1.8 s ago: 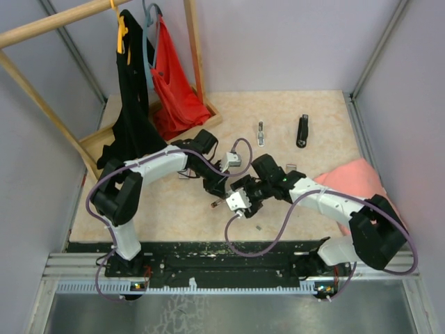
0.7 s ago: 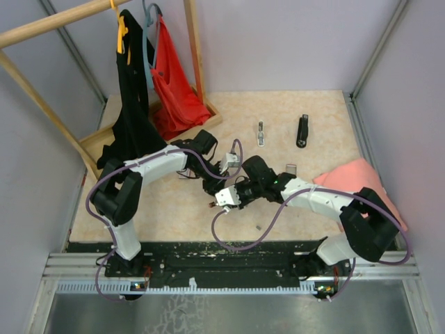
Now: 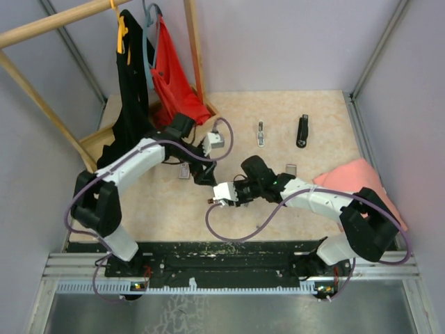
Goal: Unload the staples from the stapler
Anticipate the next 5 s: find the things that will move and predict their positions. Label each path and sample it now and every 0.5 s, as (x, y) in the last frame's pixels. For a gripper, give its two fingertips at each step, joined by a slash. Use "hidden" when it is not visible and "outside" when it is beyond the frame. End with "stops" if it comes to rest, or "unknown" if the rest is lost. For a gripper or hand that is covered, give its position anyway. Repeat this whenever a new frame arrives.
small brown and silver stapler: (220, 200) (223, 170) (220, 149) (222, 138) stops
left gripper: (211, 186)/(216, 181) (167, 178)/(180, 166) (158, 184)/(172, 167) (156, 186)/(169, 168) (155, 186)/(168, 168) stops
right gripper: (226, 196)/(229, 204) (232, 170)/(228, 176) (227, 151)/(222, 155) (228, 142)/(222, 145) (228, 141)/(222, 143) (227, 140)/(221, 142) (228, 140)/(221, 141) (230, 141)/(218, 142) (242, 144)/(229, 146) (257, 148)/(243, 151) (272, 151)/(258, 156)

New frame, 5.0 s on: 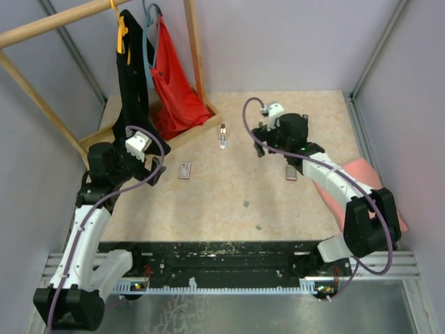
black stapler: (302, 131) (302, 131) (302, 131) (302, 131) (302, 131) (302, 131) (302, 132) (307, 129) (308, 123) (299, 122) (271, 134)
left gripper: (152, 186)/(165, 168) (152, 186)/(165, 168) (152, 188)/(165, 170) (151, 188)/(165, 170) (151, 188)/(164, 169) (151, 188)/(163, 169) (151, 188)/(163, 169) (151, 189)/(164, 170) (151, 190)/(166, 171) (152, 189)/(170, 171) (153, 184)/(175, 168)
right gripper: (273, 152)/(259, 156) (314, 132)/(287, 132) (314, 134)/(289, 134) (311, 134)/(291, 133) (308, 135)/(295, 134) (307, 138)/(295, 137) (307, 140)/(295, 140) (312, 136)/(301, 138) (313, 127)/(302, 130) (305, 122)/(295, 128) (278, 132)/(272, 141)

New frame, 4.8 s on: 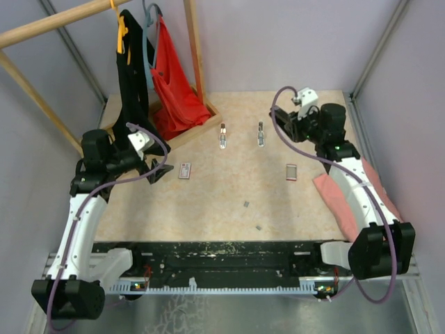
black stapler: (285, 124) (244, 154) (224, 179) (216, 185) stops
left gripper: (152, 184)/(174, 167) (153, 185)/(177, 170) (157, 192)/(182, 180) (164, 198)/(188, 188) (167, 199)/(190, 190) (170, 199)/(193, 191) (181, 195)/(200, 188) (199, 191)/(214, 183) (215, 193)/(225, 183) (225, 191)/(229, 181) (227, 187)/(230, 179)
right gripper: (293, 123)/(285, 131) (251, 150)/(248, 160) (233, 175)/(233, 184) (225, 179)/(226, 188) (224, 180)/(225, 189) (224, 180)/(225, 190) (234, 165)/(234, 180) (255, 142)/(245, 157) (265, 139)/(254, 153) stops

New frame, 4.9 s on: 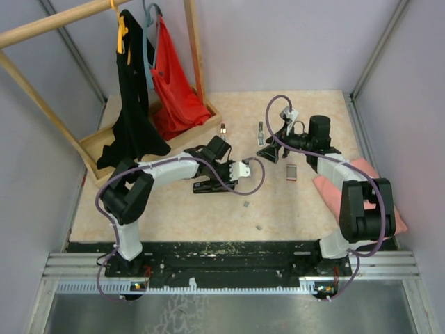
black stapler: (213, 186) (222, 179) (229, 175) (231, 175) (231, 176) (230, 177) stops
left gripper: (226, 189)/(229, 180) (233, 180)/(234, 172) (238, 174)/(238, 167) (240, 173)/(238, 167) (240, 174)/(238, 168) (239, 175)/(238, 169) (238, 176)/(236, 169) (236, 176)/(236, 170) (232, 175)/(236, 169) stops
right gripper: (266, 141)/(257, 153) (262, 144)/(256, 156) (256, 152)/(253, 161) (250, 157)/(249, 166) (247, 159)/(246, 167) (246, 161)/(246, 169) (246, 163)/(245, 171) (246, 165)/(245, 173) (248, 167)/(248, 174) (250, 164)/(249, 171) (250, 161)/(249, 167)

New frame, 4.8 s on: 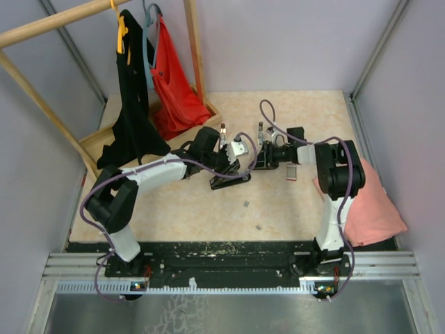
black stapler: (230, 181) (230, 180) (230, 180) (230, 180) (229, 180) (228, 180) (228, 179) (226, 178) (220, 177) (215, 182) (215, 184)
left gripper: (232, 174)/(236, 168) (232, 173)/(236, 168) (232, 173)/(236, 167) (232, 173)/(236, 167) (232, 172)/(235, 167) (231, 172)/(235, 166) (230, 172)/(233, 166) (220, 172)/(224, 167) (199, 179)/(202, 173) (189, 188)/(192, 182) (185, 195)/(187, 188)
right gripper: (250, 163)/(250, 169) (249, 160)/(248, 166) (244, 165)/(246, 172) (242, 169)/(246, 176) (240, 169)/(244, 177) (238, 170)/(243, 177) (237, 171)/(242, 177) (236, 171)/(241, 177) (237, 172)/(242, 178) stops

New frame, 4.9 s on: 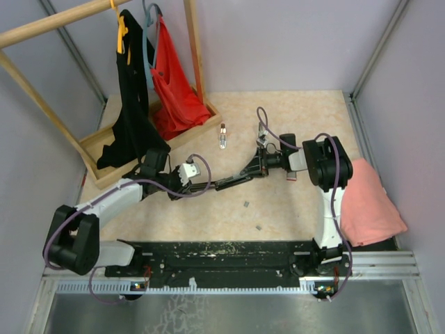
black stapler: (215, 184) (216, 185) (218, 180) (218, 177) (217, 176) (216, 175) (217, 177) (218, 179) (218, 179) (217, 178) (216, 175)
left gripper: (185, 194)/(187, 188) (186, 198)/(188, 191) (182, 201)/(192, 195) (185, 199)/(197, 195) (198, 191)/(207, 186) (212, 183)/(216, 178) (220, 190)/(220, 182) stops
right gripper: (240, 173)/(245, 178) (241, 171)/(247, 177) (243, 167)/(248, 172) (243, 163)/(248, 169) (242, 161)/(247, 166) (241, 158)/(245, 163) stops

